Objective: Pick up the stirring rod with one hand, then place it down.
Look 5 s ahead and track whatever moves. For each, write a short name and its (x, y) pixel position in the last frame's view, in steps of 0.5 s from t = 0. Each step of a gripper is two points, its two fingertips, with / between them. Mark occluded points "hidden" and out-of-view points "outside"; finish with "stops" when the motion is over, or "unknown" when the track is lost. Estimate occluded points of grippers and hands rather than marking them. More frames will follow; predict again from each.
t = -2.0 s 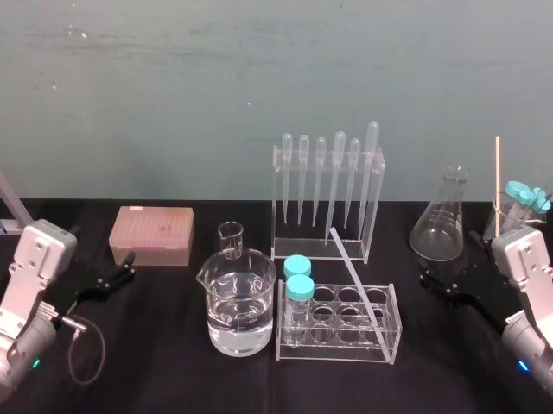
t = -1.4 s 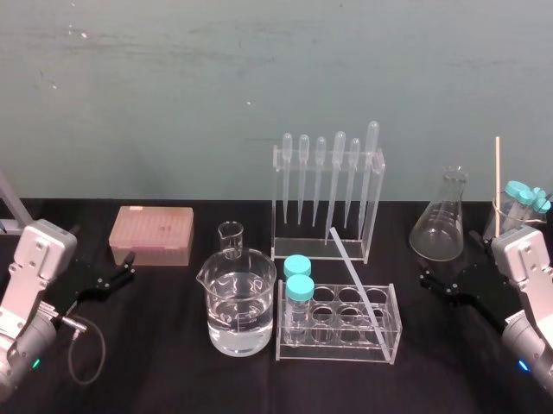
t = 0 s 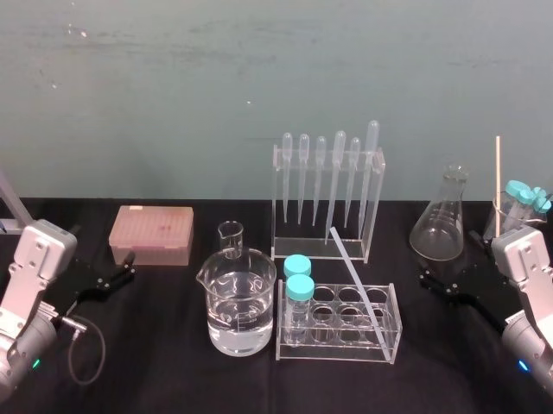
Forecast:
white translucent stirring rod: (360, 294) (360, 294) (360, 294) (360, 294) (360, 294) (360, 294) (361, 294) (362, 293) (365, 284) (375, 244) (384, 204)
robot's right gripper: (420, 258)/(467, 235) (419, 246)/(468, 221) (354, 233)/(398, 194) (324, 249)/(358, 222) (318, 265)/(350, 244) (319, 264)/(350, 244) (324, 259)/(343, 247) (334, 256)/(339, 252) (338, 245)/(341, 243) (346, 162)/(349, 159) (373, 148)/(377, 145)

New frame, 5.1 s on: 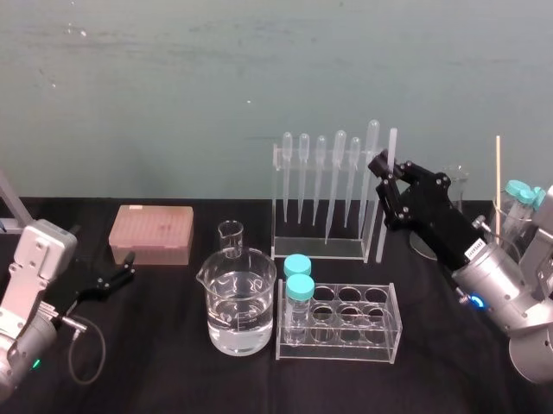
white translucent stirring rod: (386, 196) (386, 198) (385, 197) (385, 197) (385, 197) (385, 197) (385, 197) (385, 197) (389, 198) (385, 235) (375, 256)
robot's right gripper: (374, 156)/(377, 154) (373, 159)/(377, 157) (373, 158)/(377, 155) (373, 157)/(377, 155) (373, 157)/(377, 155) (373, 157)/(377, 155) (373, 157)/(377, 155) (373, 157)/(377, 155) (376, 160)/(379, 157) (367, 196)/(370, 193) (354, 222)/(357, 219)

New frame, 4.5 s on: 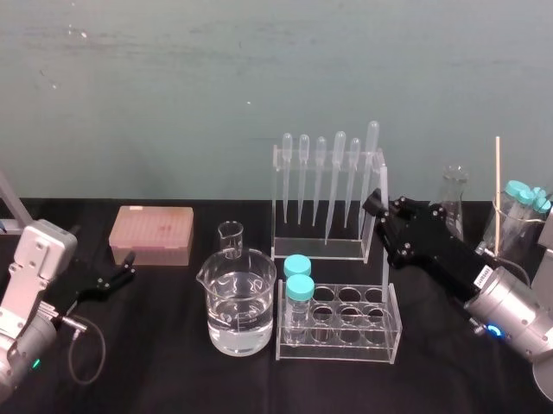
white translucent stirring rod: (385, 235) (375, 256) (366, 278) (361, 288) (360, 292) stops
robot's right gripper: (367, 196)/(370, 193) (354, 222)/(357, 219) (338, 247)/(341, 244) (335, 254)/(338, 251) (331, 256)/(338, 246) (322, 262)/(343, 237) (321, 245)/(353, 208) (389, 196)/(435, 171) (408, 253)/(453, 234) stops

